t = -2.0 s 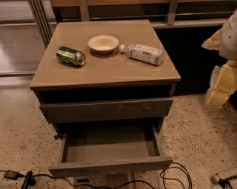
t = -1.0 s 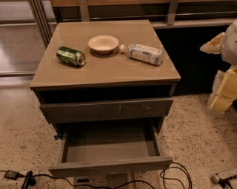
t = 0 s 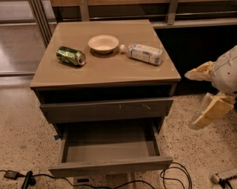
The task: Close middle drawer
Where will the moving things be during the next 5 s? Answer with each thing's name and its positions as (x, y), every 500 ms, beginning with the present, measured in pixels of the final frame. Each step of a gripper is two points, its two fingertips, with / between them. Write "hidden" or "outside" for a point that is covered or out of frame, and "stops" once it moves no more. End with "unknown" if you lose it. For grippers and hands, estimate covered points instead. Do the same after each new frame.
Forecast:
robot gripper: (186, 75)/(193, 127) (178, 102)/(180, 123) (174, 118)/(174, 121) (173, 119)/(174, 122) (172, 123)/(173, 127) (171, 130)/(171, 133) (167, 135)/(167, 138) (164, 136)/(165, 140) (163, 141)/(163, 145) (162, 148)/(162, 152) (158, 157)/(158, 160)

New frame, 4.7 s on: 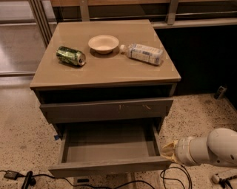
gray wooden drawer: (110, 148) (110, 148) (110, 148) (110, 148) (110, 148) (110, 148) (110, 148) (110, 143) (109, 137) stops
robot gripper: (161, 151)/(161, 154) (157, 160)/(157, 163) (153, 163)/(153, 166) (149, 164)/(149, 167) (146, 165)/(146, 168) (145, 164)/(145, 167) (145, 163)/(145, 166) (148, 152)/(147, 181) (148, 142)/(145, 175) (146, 140)/(143, 167) (147, 138)/(146, 173)

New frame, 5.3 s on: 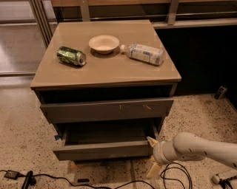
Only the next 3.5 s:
robot gripper: (147, 137)/(148, 177) (148, 140)/(149, 178) (148, 147)/(150, 178) (145, 156)/(146, 167) (142, 158)/(142, 162) (142, 159)/(142, 162) (142, 159)/(143, 162) (139, 151)/(140, 163)

